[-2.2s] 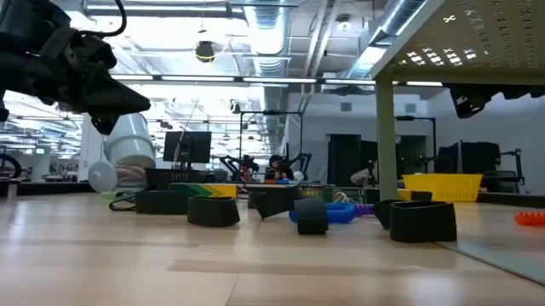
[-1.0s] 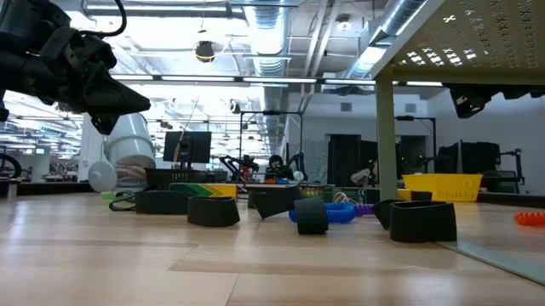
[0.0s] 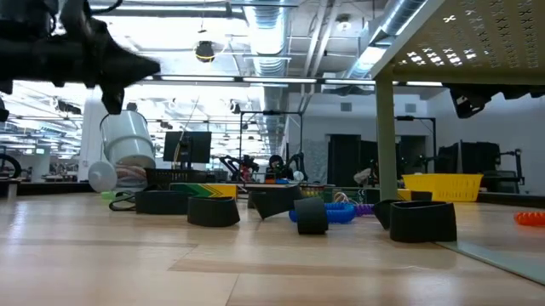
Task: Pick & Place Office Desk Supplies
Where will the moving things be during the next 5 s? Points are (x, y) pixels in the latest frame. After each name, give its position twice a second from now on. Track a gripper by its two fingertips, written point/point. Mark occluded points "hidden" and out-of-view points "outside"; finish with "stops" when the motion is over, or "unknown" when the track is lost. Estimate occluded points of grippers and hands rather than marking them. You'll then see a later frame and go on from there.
robot's left gripper: (161, 66)/(160, 62) (157, 29)/(156, 24) (163, 39)/(162, 35) (167, 47)/(166, 42) (160, 24)/(159, 19) outside outside (204, 23)/(208, 3) (219, 10)/outside (220, 4)/outside outside
robot's right gripper: (455, 75)/(444, 84) (430, 91)/(425, 92) (426, 97)/(421, 91) (439, 6)/(432, 21) (442, 7)/(435, 22) outside (398, 21)/(409, 39) (389, 113)/(410, 120) (392, 173)/(418, 176) (390, 200)/(416, 201) (405, 207)/(410, 207)

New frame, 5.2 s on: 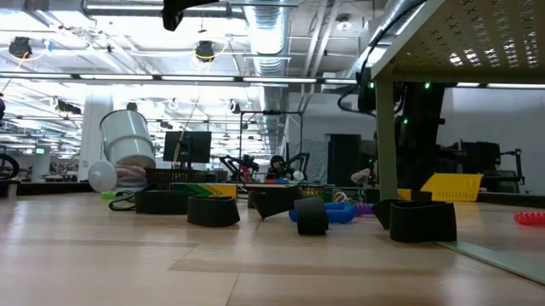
robot's right gripper: (404, 202)/(406, 203) (397, 104)/(397, 104) (418, 93)/(418, 93) (426, 133)/(426, 133) (441, 144)/(441, 144) (447, 158)/(447, 158) (447, 153)/(456, 153) (431, 146)/(452, 147) (396, 96)/(417, 104) (401, 134)/(432, 140) (399, 186)/(432, 183)

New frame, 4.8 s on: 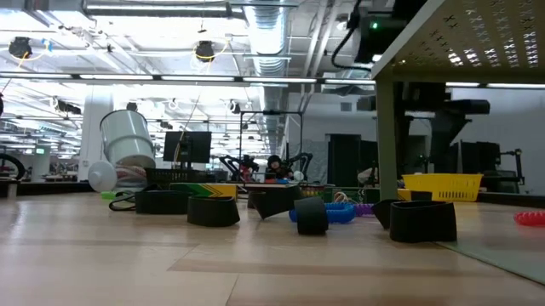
black elastic band: (421, 199) (421, 199) (414, 173) (411, 135) (422, 123) (440, 157) (445, 160) (446, 162) hidden hidden hidden
robot's right gripper: (400, 169)/(433, 169) (400, 204)/(432, 198) (416, 208)/(419, 207) (399, 106)/(399, 106) (414, 125)/(414, 125) (439, 149)/(439, 149) (455, 155)/(459, 154) (441, 156)/(457, 154) (430, 156)/(455, 155) (393, 124)/(417, 125) outside/(313, 2)

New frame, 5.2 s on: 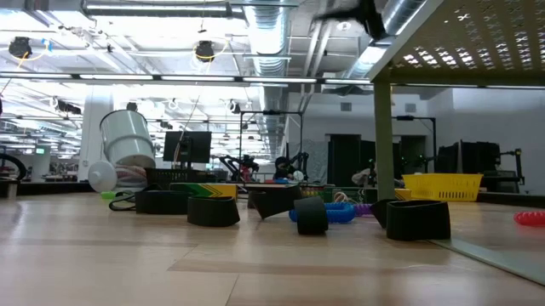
thin black loop: (124, 204) (124, 204) (124, 204) (144, 170) (163, 136) hidden hidden hidden hidden hidden hidden
robot's left gripper: outside (135, 25)/outside (136, 154)/(120, 139) (144, 210)/(136, 211) (179, 127)/(179, 127) outside outside outside outside outside outside
robot's right gripper: outside/(310, 22) outside outside outside outside outside outside outside outside outside outside

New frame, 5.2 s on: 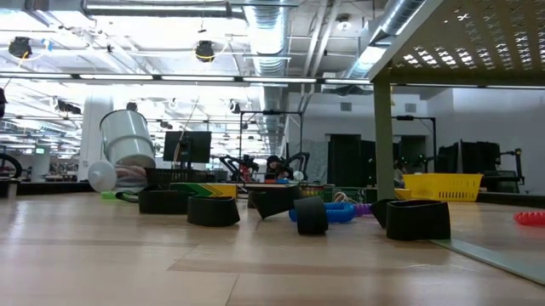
thin black loop: hidden (358, 47) (394, 100) (425, 143) (438, 154) (441, 162) (442, 168) hidden hidden hidden hidden
robot's left gripper: outside outside outside outside outside outside outside outside outside outside (239, 123)/(244, 117)
robot's right gripper: outside (372, 62)/(372, 62) (412, 119)/(412, 119) (433, 144)/(433, 144) (441, 148)/(442, 148) (438, 149)/(446, 146) (433, 142)/(444, 138) (438, 141)/(441, 139) (423, 137)/(431, 134) (383, 72)/(397, 76) (367, 15)/(380, 27)

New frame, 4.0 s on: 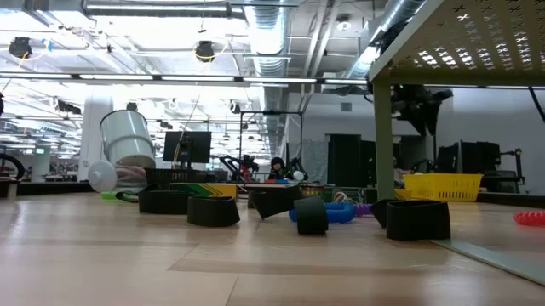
black elastic band: (259, 200) (259, 200) (259, 200) (259, 200) (259, 200) (259, 200) (275, 139) (303, 39) hidden hidden hidden
robot's left gripper: outside outside (239, 123)/(244, 117) (237, 173)/(248, 172) (234, 180)/(249, 178) (237, 196)/(251, 195) (258, 188)/(258, 188) (308, 56)/(308, 56) (313, 7)/(313, 7) outside outside
robot's right gripper: (423, 137)/(431, 134) (383, 72)/(397, 76) (367, 15)/(380, 27) (360, 0)/(372, 14) outside/(367, 9) outside/(364, 6) outside/(364, 4) outside outside outside outside

